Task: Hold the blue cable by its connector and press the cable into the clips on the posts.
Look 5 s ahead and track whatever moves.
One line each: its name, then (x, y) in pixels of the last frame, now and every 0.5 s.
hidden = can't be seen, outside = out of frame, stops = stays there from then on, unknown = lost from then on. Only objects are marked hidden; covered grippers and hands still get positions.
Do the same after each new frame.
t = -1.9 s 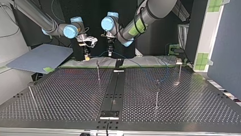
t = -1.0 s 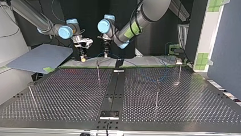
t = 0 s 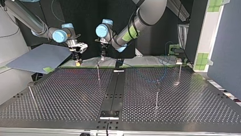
blue cable: (136, 70) (135, 71) (135, 72) (135, 73) (135, 75) (135, 76) (135, 76) (135, 75) (135, 74) stops
robot's left gripper: (102, 60) (102, 62) (103, 64) (105, 65) (103, 71) (107, 71) (109, 71) (110, 72) (107, 70) (107, 65) (98, 59)
robot's right gripper: (79, 63) (78, 65) (78, 66) (80, 65) (79, 67) stops

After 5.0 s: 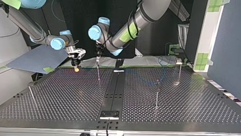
robot's left gripper: (98, 59) (100, 60) (102, 61) (102, 60) (105, 60) (105, 61) (104, 63) (103, 62) (103, 62) (101, 63) (98, 62)

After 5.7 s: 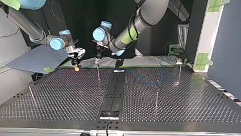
robot's left gripper: (98, 62) (94, 53) (94, 51) (99, 55) (104, 51) (111, 48) (117, 43) (122, 38) (123, 44) stops

